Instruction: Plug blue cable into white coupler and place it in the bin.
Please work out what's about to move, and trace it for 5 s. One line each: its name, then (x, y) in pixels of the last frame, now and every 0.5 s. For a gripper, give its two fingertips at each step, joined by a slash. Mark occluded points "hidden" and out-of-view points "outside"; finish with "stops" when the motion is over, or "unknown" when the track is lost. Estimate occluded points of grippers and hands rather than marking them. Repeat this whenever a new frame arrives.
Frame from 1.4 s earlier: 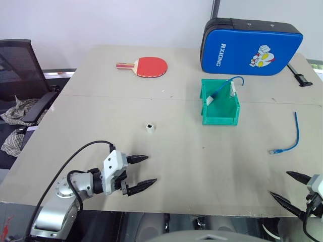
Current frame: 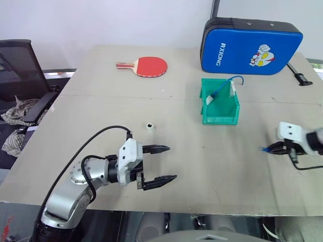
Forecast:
blue network cable: (286, 140) (247, 139) (235, 139) (235, 139) (236, 135) (234, 134) (234, 133) (237, 130) (237, 131) (236, 131) (226, 123)
small white coupler: (150, 128) (152, 127) hidden hidden hidden hidden hidden (153, 127) (153, 127) (157, 129) (176, 140)
left gripper: (170, 148)/(177, 176) (175, 140)/(183, 165) (193, 133)/(200, 154) (207, 139)/(210, 148) (207, 141)/(208, 144) (207, 142)/(207, 145) (198, 136)/(201, 144) (152, 116)/(162, 126) (149, 121)/(160, 129) (157, 125)/(165, 129) (178, 137)/(183, 143)
right gripper: (265, 148)/(264, 151) (226, 140)/(226, 155) (243, 142)/(234, 162) (266, 150)/(248, 168) (244, 144)/(228, 156) (219, 137)/(211, 143) (212, 134)/(208, 137) (214, 132)/(211, 135) (214, 133)/(211, 136) (213, 135)/(210, 138) (203, 137)/(200, 141)

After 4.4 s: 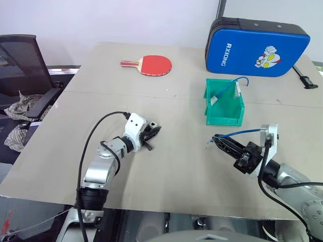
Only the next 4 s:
blue network cable: (238, 133) (228, 125) (218, 116) (212, 116) (206, 118) (210, 111) (215, 101) (229, 90) (229, 94)
small white coupler: (153, 127) (173, 138) (192, 149) (192, 150) (191, 150) (192, 143) (194, 134) (207, 117) (215, 114)
left gripper: (153, 123)/(161, 127) (174, 135)/(179, 141) (195, 147)/(197, 155) (196, 148)/(198, 156) (195, 148)/(197, 156) (195, 142)/(197, 154) (195, 134)/(197, 153) (173, 128)/(181, 144) (155, 129)/(167, 143)
right gripper: (215, 134)/(212, 137) (205, 136)/(202, 140) (194, 139)/(193, 144) (192, 142)/(191, 147) (191, 140)/(189, 149) (193, 132)/(190, 140) (195, 123)/(193, 128) (233, 114)/(226, 124) (271, 121)/(256, 136)

